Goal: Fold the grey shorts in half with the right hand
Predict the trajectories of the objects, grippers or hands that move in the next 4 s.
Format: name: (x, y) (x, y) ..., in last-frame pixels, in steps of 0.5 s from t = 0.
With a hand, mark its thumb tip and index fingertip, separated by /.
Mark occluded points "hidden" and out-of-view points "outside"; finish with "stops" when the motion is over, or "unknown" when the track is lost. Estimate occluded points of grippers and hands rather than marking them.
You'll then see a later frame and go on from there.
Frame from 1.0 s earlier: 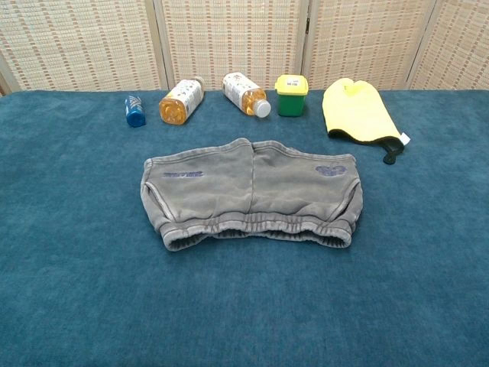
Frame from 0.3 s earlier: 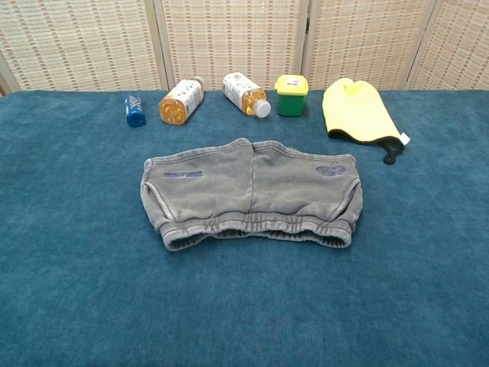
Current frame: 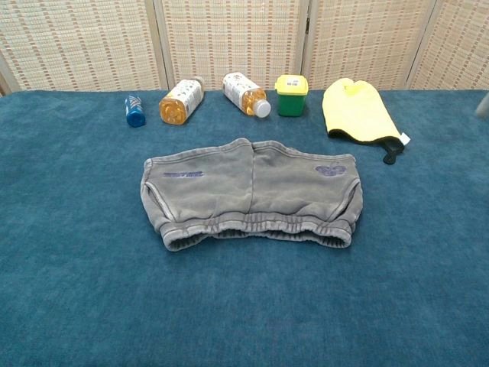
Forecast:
grey shorts: (251, 194) (251, 194) (251, 194) (250, 194) (265, 196) (337, 204) (326, 205) (299, 207) (291, 212)
five-fingered robot hand: (487, 156)/(479, 115) (411, 190)/(385, 158) (371, 206)/(346, 178) (353, 197)/(336, 186) (374, 193)/(363, 182) (460, 179)/(438, 168) (387, 159)/(361, 154) (307, 169)/(282, 163) (271, 189)/(246, 181)

